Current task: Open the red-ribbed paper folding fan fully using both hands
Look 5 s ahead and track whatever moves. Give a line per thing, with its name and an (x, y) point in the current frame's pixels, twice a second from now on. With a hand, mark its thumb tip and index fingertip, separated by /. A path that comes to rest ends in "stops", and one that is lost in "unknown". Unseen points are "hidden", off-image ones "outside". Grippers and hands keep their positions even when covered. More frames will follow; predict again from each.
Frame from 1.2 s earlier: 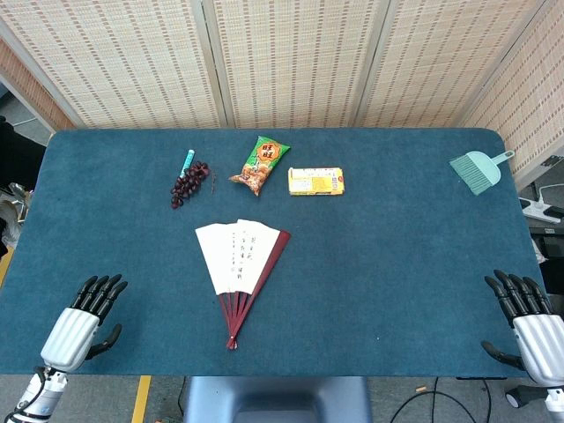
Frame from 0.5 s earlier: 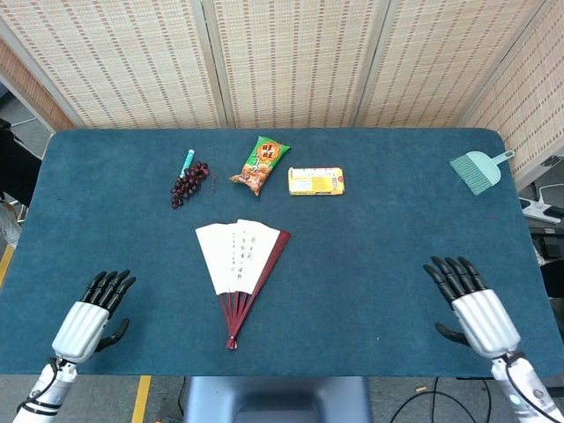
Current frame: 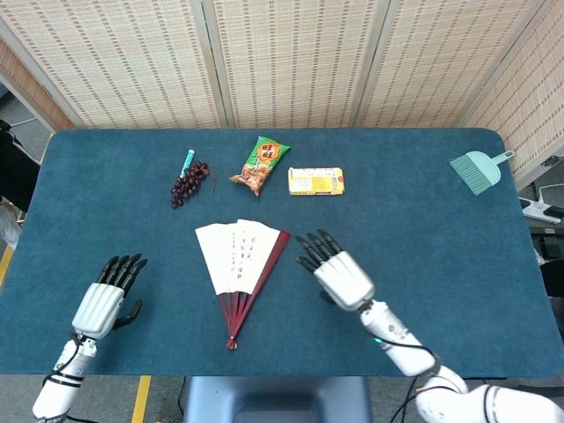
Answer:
red-ribbed paper folding fan: (240, 266) (240, 266) (239, 266) (239, 265) (238, 264) (238, 259) (239, 247) (208, 244) (196, 245) (213, 223) (233, 217)
left robot hand: (140, 300)/(147, 260) (130, 292)/(133, 251) (124, 296)/(127, 254) (120, 296)/(123, 255) (123, 296)/(126, 253) (130, 297)/(135, 256) (149, 298)/(153, 259) (180, 288)/(175, 251) (187, 275)/(180, 247) (175, 264)/(179, 241) (163, 260)/(166, 239)
right robot hand: (321, 293)/(298, 259) (251, 286)/(237, 269) (253, 285)/(239, 269) (252, 283)/(239, 267) (250, 280)/(239, 265) (243, 265)/(233, 246) (233, 223)/(225, 193) (212, 208)/(208, 177) (206, 202)/(204, 171) (223, 191)/(221, 159) (255, 207)/(248, 172)

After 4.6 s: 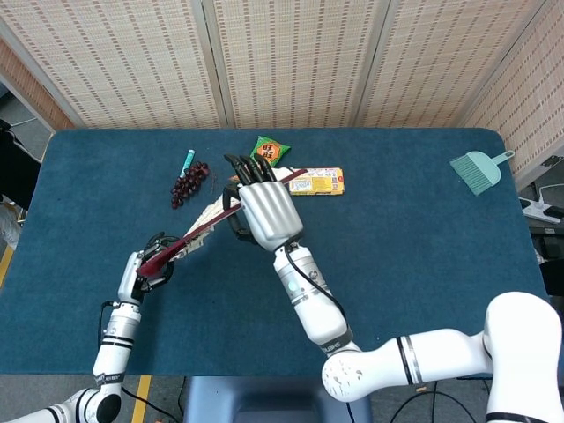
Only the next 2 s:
red-ribbed paper folding fan: (219, 216) (236, 217) (240, 236) (224, 255) (211, 270)
left robot hand: (172, 262)/(179, 240) (160, 260)/(163, 239) (156, 253)/(154, 221) (154, 272)/(155, 232) (152, 287)/(156, 241)
right robot hand: (227, 189)/(226, 156) (262, 211)/(254, 176) (281, 233)/(276, 197) (301, 279)/(286, 245) (317, 316)/(293, 283)

